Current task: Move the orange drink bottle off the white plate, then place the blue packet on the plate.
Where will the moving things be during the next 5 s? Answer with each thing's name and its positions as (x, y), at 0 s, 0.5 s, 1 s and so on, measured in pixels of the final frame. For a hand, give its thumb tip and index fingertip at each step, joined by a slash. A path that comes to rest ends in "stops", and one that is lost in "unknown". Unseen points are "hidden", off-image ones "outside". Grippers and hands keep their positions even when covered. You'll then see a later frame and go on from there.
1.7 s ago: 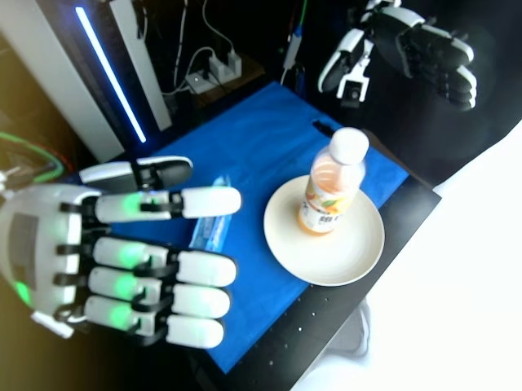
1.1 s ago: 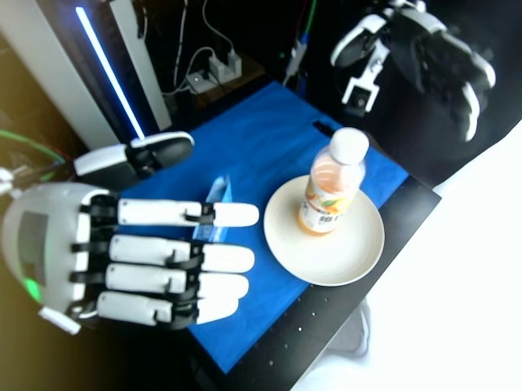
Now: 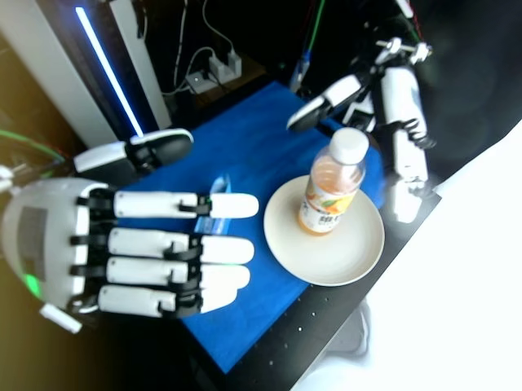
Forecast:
orange drink bottle: (332, 183) (332, 183) (329, 180) (326, 174) (330, 153) (334, 104) (306, 75) (285, 84) (286, 109) (288, 113) (284, 113)
left robot hand: (191, 139)/(257, 205) (192, 140)/(256, 202) (193, 140)/(256, 199) (194, 141)/(256, 197) (195, 140)/(257, 195) (194, 137)/(258, 192) (191, 130)/(258, 195) (190, 127)/(258, 193) (189, 120)/(259, 184) (190, 120)/(259, 182) (190, 119)/(259, 179)
right robot hand: (290, 127)/(412, 200) (283, 137)/(393, 212) (283, 150)/(357, 216) (290, 159)/(321, 206) (291, 138)/(324, 177) (290, 90)/(325, 125) (268, 55)/(289, 90) (252, 65)/(268, 104) (254, 89)/(273, 128) (256, 94)/(278, 134) (248, 87)/(284, 140)

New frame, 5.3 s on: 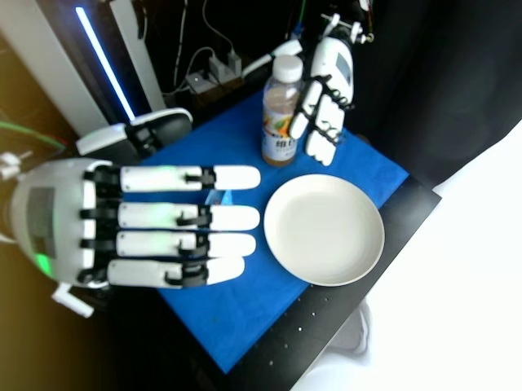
blue packet: (210, 230) (210, 230) (210, 230) (210, 230) (210, 230) (210, 230) (210, 230) (210, 230) (197, 231) (209, 221) (221, 211)
left robot hand: (190, 118)/(259, 177) (188, 115)/(253, 157) (189, 116)/(256, 139) (200, 147)/(306, 169) (194, 169)/(303, 198) (179, 164)/(286, 182) (175, 189)/(262, 216) (177, 197)/(254, 220) (181, 212)/(214, 217) (193, 200)/(229, 205) (204, 189)/(243, 193)
right robot hand: (243, 76)/(293, 135) (243, 48)/(298, 116) (264, 45)/(332, 101) (305, 53)/(400, 81) (321, 51)/(420, 67) (319, 49)/(418, 68) (316, 48)/(414, 68) (316, 51)/(412, 71) (313, 53)/(408, 73) (312, 53)/(405, 75) (310, 54)/(403, 77)

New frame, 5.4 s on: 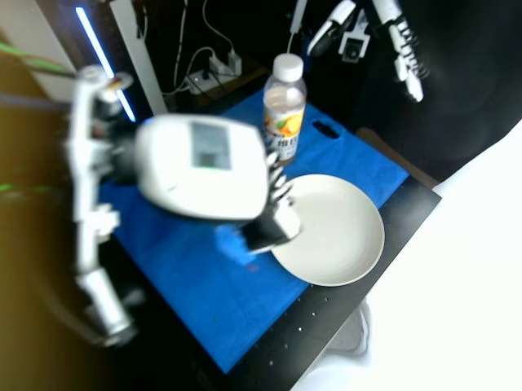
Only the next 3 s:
blue packet: (231, 203) (290, 197) (311, 205) (304, 219) stops
left robot hand: (214, 179)/(254, 184) (273, 176)/(310, 178) (285, 190)/(327, 190) (285, 206)/(320, 206) (280, 208)/(320, 206) (277, 195)/(356, 184) (276, 186)/(383, 167)
right robot hand: (309, 54)/(401, 79) (309, 59)/(399, 87) (303, 62)/(391, 90) (302, 60)/(392, 85) (302, 59)/(392, 83) (303, 58)/(396, 81) (304, 57)/(398, 80)

